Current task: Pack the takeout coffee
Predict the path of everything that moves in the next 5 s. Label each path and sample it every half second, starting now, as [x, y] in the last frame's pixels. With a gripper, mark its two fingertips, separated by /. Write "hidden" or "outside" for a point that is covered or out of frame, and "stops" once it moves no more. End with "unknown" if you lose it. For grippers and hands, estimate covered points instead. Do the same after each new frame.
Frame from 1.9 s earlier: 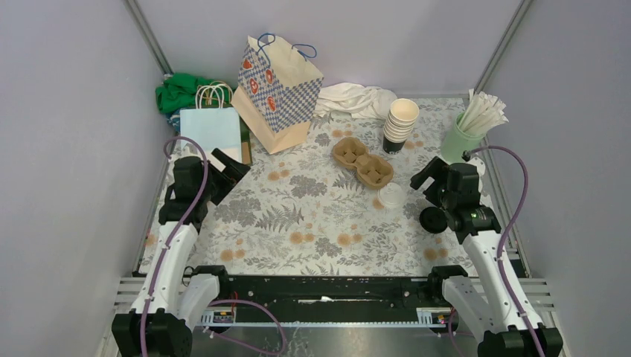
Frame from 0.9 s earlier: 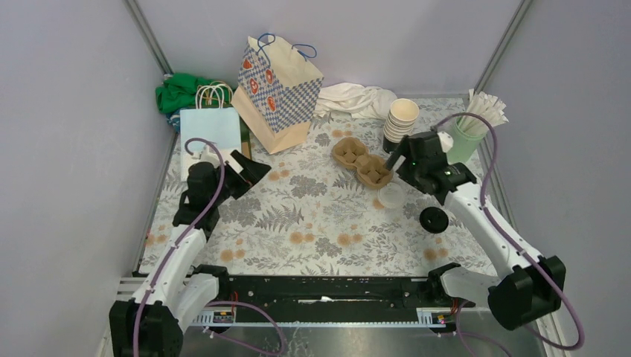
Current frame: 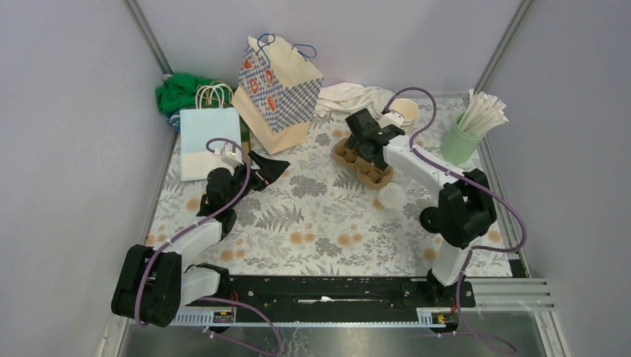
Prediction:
brown pulp cup carrier: [362, 163] [362, 163] [362, 164] [363, 162] [365, 160] [366, 160] [367, 165] [369, 166] [371, 166] [370, 180] [367, 200]
robot's left gripper: [276, 170]/[288, 162] [276, 174]/[288, 166] [277, 174]/[288, 166] [277, 176]/[289, 167] [281, 178]/[293, 170] [285, 175]/[298, 167] [254, 138]/[274, 125] [235, 82]/[261, 66] [245, 67]/[271, 54] [248, 67]/[269, 59] [256, 73]/[256, 73]
robot's right gripper: [356, 146]/[379, 161] [356, 150]/[376, 162] [359, 155]/[375, 164] [362, 157]/[371, 162] [364, 149]/[374, 155] [365, 149]/[376, 154] [363, 162]/[376, 166] [371, 164]/[384, 167] [374, 159]/[387, 163] [373, 155]/[387, 159] [375, 133]/[389, 138]

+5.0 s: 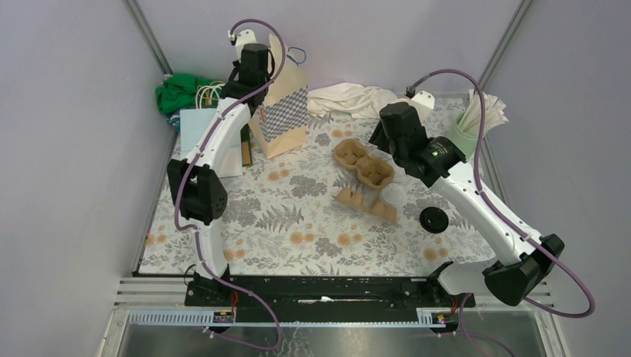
checkered paper bag: [279, 100] [277, 128] [287, 137] [292, 141] stops
brown pulp cup carrier: [366, 205] [359, 226] [359, 226] [359, 226] [359, 226] [359, 226] [359, 226] [358, 227] [358, 228] [358, 227] [360, 221]
robot's left gripper: [256, 75]/[256, 75] [253, 89]/[253, 89] [263, 112]/[263, 112] [246, 124]/[262, 111] [240, 130]/[265, 116] [244, 128]/[270, 118] [267, 138]/[291, 135] [286, 148]/[309, 152] [302, 164]/[325, 173] [310, 171]/[334, 182] [306, 191]/[331, 201]
robot's right gripper: [375, 131]/[389, 136] [359, 160]/[387, 167] [367, 205]/[395, 210] [369, 217]/[397, 223] [369, 219]/[396, 228] [370, 218]/[396, 228] [367, 222]/[393, 232] [368, 227]/[389, 235] [368, 221]/[392, 231] [365, 223]/[390, 232] [372, 223]/[388, 229]

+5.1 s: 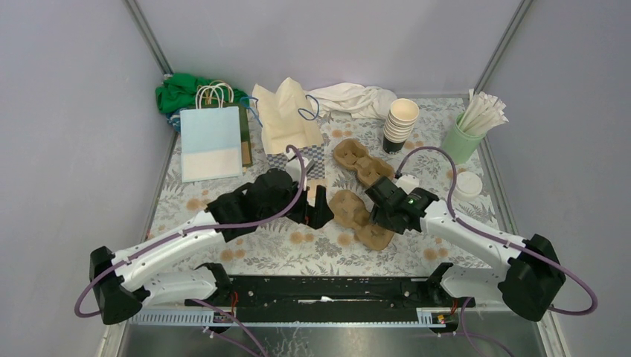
brown pulp cup carrier: [361, 219] [364, 216] [364, 211] [363, 210] [364, 209] [364, 206] [364, 202] [358, 210] stops
robot's left gripper: [309, 203]/[333, 214] [319, 231]/[337, 235] [333, 221]/[343, 221] [337, 214]/[345, 214] [341, 206]/[347, 206] [342, 203]/[342, 203] [351, 193]/[351, 193] [348, 199]/[348, 199] [347, 200]/[347, 200] [347, 198]/[348, 198] [338, 199]/[352, 198]
robot's right gripper: [374, 220]/[390, 225] [379, 216]/[395, 224] [378, 214]/[395, 223] [378, 213]/[394, 223] [377, 214]/[393, 224] [373, 212]/[396, 227] [357, 214]/[382, 216] [355, 212]/[368, 208] [348, 214]/[360, 209] [351, 213]/[359, 211] [356, 215]/[358, 214]

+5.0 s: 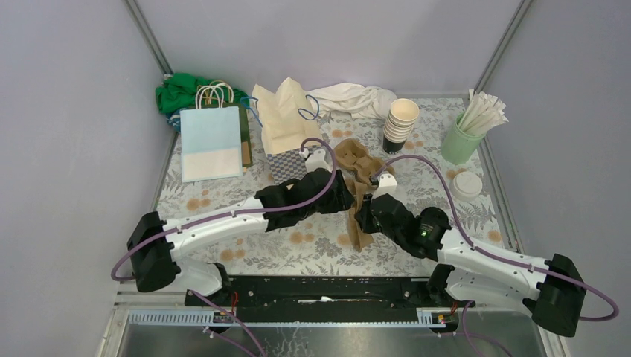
brown pulp cup carrier: [357, 214] [356, 221] [358, 230] [370, 234] stops
robot's left gripper: [339, 199]/[353, 198] [326, 199]/[340, 197] [321, 201]/[336, 200] [316, 194]/[339, 194] [269, 164]/[301, 163] [217, 141]/[247, 129] [234, 140]/[260, 130] stops
robot's right gripper: [356, 215]/[358, 214] [351, 216]/[352, 216] [357, 222]/[371, 226] [369, 216]/[396, 225] [366, 222]/[394, 230] [371, 211]/[394, 230] [379, 214]/[392, 240] [373, 224]/[384, 248] [372, 226]/[380, 242] [378, 212]/[387, 233] [372, 219]/[383, 243]

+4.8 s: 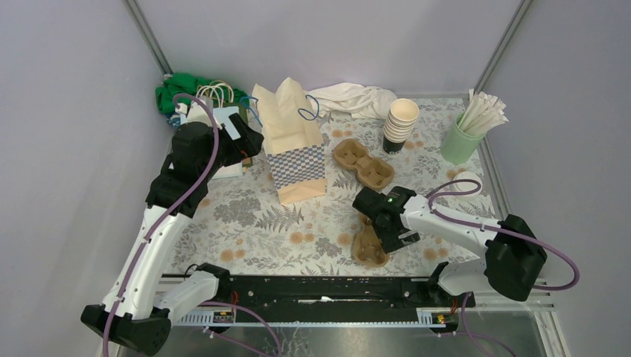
checkered paper bag: [292, 141] [292, 141] [292, 141] [292, 141] [292, 141] [292, 141] [292, 142] [288, 142] [288, 149] [289, 158] [294, 165]
brown pulp cup carrier: [371, 234] [372, 235] [371, 235] [378, 213] [351, 143] [299, 100] [281, 93] [278, 104] [288, 119] [294, 134] [300, 147]
robot's left gripper: [234, 145]/[261, 135] [235, 144]/[261, 134] [235, 145]/[261, 136] [234, 144]/[261, 134] [234, 124]/[262, 115] [235, 106]/[260, 97] [229, 105]/[248, 96] [235, 103]/[244, 98] [242, 105]/[242, 105] [246, 130]/[246, 130] [251, 147]/[251, 147]
robot's right gripper: [375, 220]/[386, 245] [372, 224]/[381, 243] [374, 228]/[379, 238] [381, 200]/[386, 211] [362, 127]/[370, 137] [292, 95]/[302, 102] [272, 82]/[281, 89] [275, 101]/[283, 108] [286, 121]/[295, 128] [292, 131]/[303, 137] [291, 151]/[303, 154]

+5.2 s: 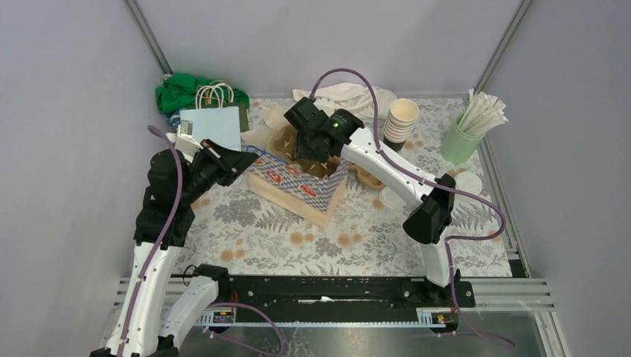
brown pulp cup carrier: [305, 152] [313, 160] [316, 167] [317, 172] [317, 175] hidden hidden hidden hidden hidden hidden
robot's left gripper: [257, 154]/[257, 154] [276, 165]/[276, 165] [230, 156]/[255, 146] [244, 141]/[274, 140] [256, 143]/[285, 147] [263, 150]/[286, 155] [269, 150]/[270, 150] [269, 150]/[269, 150] [269, 150]/[269, 150] [270, 150]/[270, 150] [272, 159]/[272, 159]
robot's right gripper: [300, 155]/[312, 157] [308, 161]/[320, 161] [312, 172]/[324, 171] [310, 177]/[321, 176] [311, 178]/[322, 176] [306, 175]/[328, 172] [300, 161]/[328, 157] [316, 148]/[316, 148] [308, 164]/[308, 164] [309, 176]/[309, 176] [314, 176]/[314, 176]

